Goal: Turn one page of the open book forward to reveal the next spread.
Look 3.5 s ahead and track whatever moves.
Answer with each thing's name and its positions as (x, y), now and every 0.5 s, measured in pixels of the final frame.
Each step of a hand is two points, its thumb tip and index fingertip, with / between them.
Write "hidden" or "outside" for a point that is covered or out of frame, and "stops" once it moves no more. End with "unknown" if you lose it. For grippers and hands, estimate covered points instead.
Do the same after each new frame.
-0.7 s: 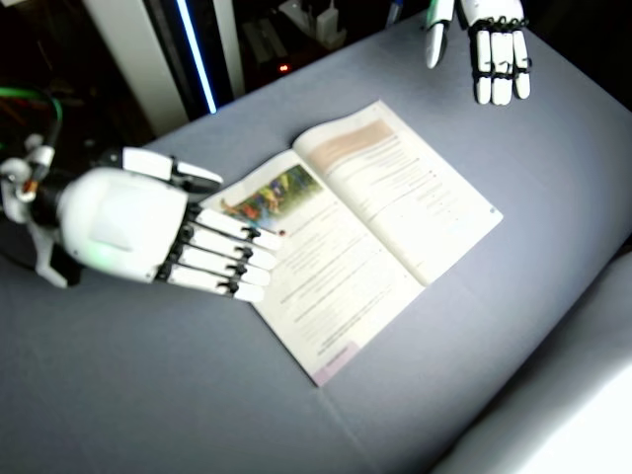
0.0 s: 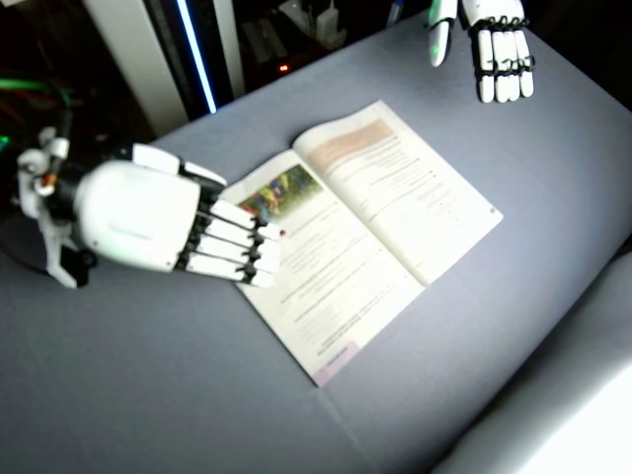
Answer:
printed book page: (304, 259) (306, 257) (307, 256) (335, 240) (379, 213) (400, 196) (403, 185) (400, 189)
left white robot hand: (226, 185)/(279, 232) (225, 188)/(279, 234) (224, 190)/(278, 235) (252, 174)/(306, 214) (299, 144)/(353, 177) (348, 106)/(389, 127) (387, 44)/(414, 52) outside
right white robot hand: (436, 65)/(487, 101) (434, 66)/(486, 102) (432, 66)/(484, 103) (432, 66)/(485, 103) (434, 65)/(487, 101) (446, 57)/(506, 91) (463, 47)/(531, 78) (464, 46)/(531, 77)

